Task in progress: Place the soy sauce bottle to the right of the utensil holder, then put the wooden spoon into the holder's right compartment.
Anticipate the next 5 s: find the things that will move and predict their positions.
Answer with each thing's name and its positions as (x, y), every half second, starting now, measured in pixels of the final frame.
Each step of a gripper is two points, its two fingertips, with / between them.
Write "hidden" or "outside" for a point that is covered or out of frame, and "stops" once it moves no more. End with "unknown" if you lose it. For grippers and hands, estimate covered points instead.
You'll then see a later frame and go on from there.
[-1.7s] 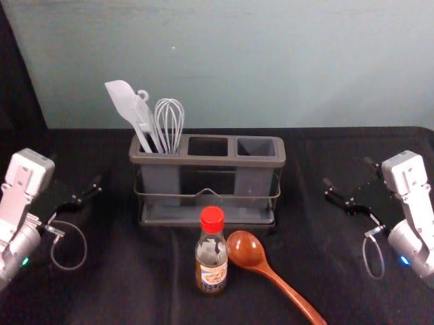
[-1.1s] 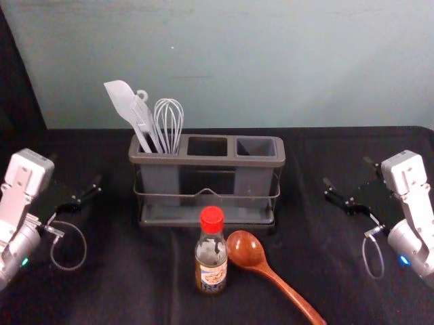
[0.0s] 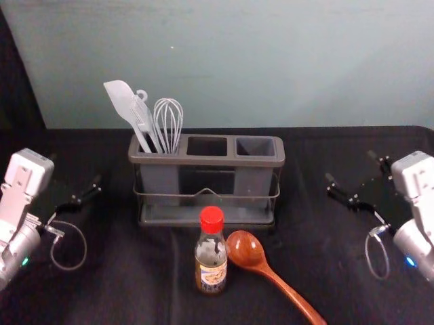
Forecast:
soy sauce bottle with red cap: (213, 253) (213, 253) (213, 253) (213, 253) (213, 253) (213, 253) (213, 253) (215, 251) (227, 245) (238, 239) (290, 226)
robot's right gripper: (332, 177)/(371, 155) (336, 179)/(378, 154) (293, 236)/(327, 196) (242, 263)/(266, 216) (215, 248)/(239, 204) (200, 246)/(223, 203) (194, 240)/(218, 197) (196, 235)/(215, 200) (202, 226)/(211, 209) (211, 219)/(221, 203) (285, 206)/(297, 192)

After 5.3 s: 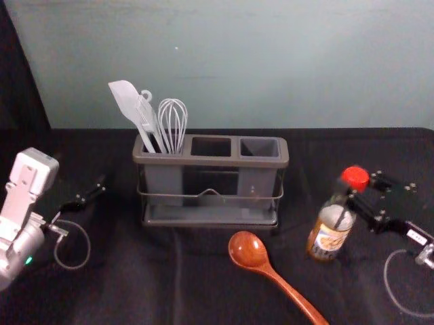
soy sauce bottle with red cap: (336, 216) (332, 188) (326, 165) (313, 161) (301, 161) (297, 164) (300, 167) (302, 169) stops
robot's right gripper: (335, 183)/(348, 172) (355, 151)/(367, 143) (324, 130)/(337, 122) (310, 128)/(322, 121) (297, 130)/(309, 122) (291, 134)/(303, 126) (295, 137)/(307, 129) (297, 140)/(309, 131) (298, 141)/(310, 132) stops

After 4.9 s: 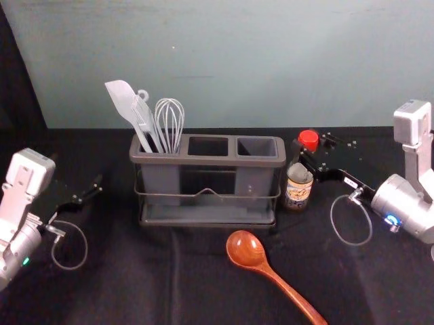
robot's right gripper: (298, 143)/(311, 134) (293, 146)/(315, 130) (289, 150)/(320, 128) (304, 135)/(339, 111) (320, 125)/(355, 96) (289, 171)/(320, 133) (249, 240)/(275, 202) (250, 260)/(274, 222) (243, 268)/(266, 235) (240, 268)/(263, 237) (237, 267)/(261, 237)

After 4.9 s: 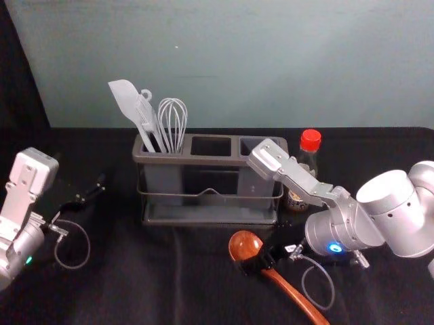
wooden spoon: (272, 274) (272, 274) (272, 274) (272, 274) (272, 274) (272, 274) (272, 274) (271, 272) (270, 269) (269, 266) (265, 255)
robot's right gripper: (237, 267)/(261, 237) (234, 267)/(257, 237) (233, 269)/(256, 238) (234, 272)/(256, 240) (234, 272)/(256, 240) (234, 272)/(256, 240) (235, 269)/(255, 243) (235, 269)/(254, 243) (236, 269)/(255, 243) (235, 260)/(254, 233) (229, 252)/(249, 222)

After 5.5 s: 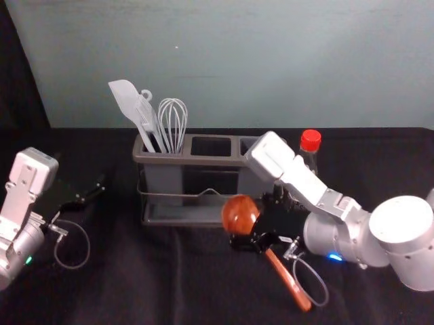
wooden spoon: (261, 244) (256, 202) (257, 129) (252, 87) (240, 78) (235, 78) (239, 96) (245, 117) (250, 132) (250, 140) (250, 146)
robot's right gripper: (227, 237)/(249, 205) (224, 200)/(250, 165) (225, 117)/(257, 80) (217, 52)/(249, 18) (205, 49)/(233, 18) (204, 67)/(231, 38) (213, 81)/(240, 53) (231, 106)/(256, 77) (236, 124)/(260, 97) (237, 134)/(261, 108) (236, 135)/(263, 105)

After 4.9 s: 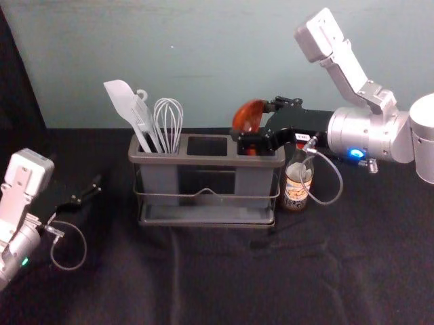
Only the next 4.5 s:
robot's right gripper: (237, 134)/(262, 107) (236, 135)/(264, 105) (242, 131)/(272, 99) (272, 133)/(312, 98) (300, 179)/(349, 148) (302, 225)/(346, 203) (299, 227)/(341, 203) stops

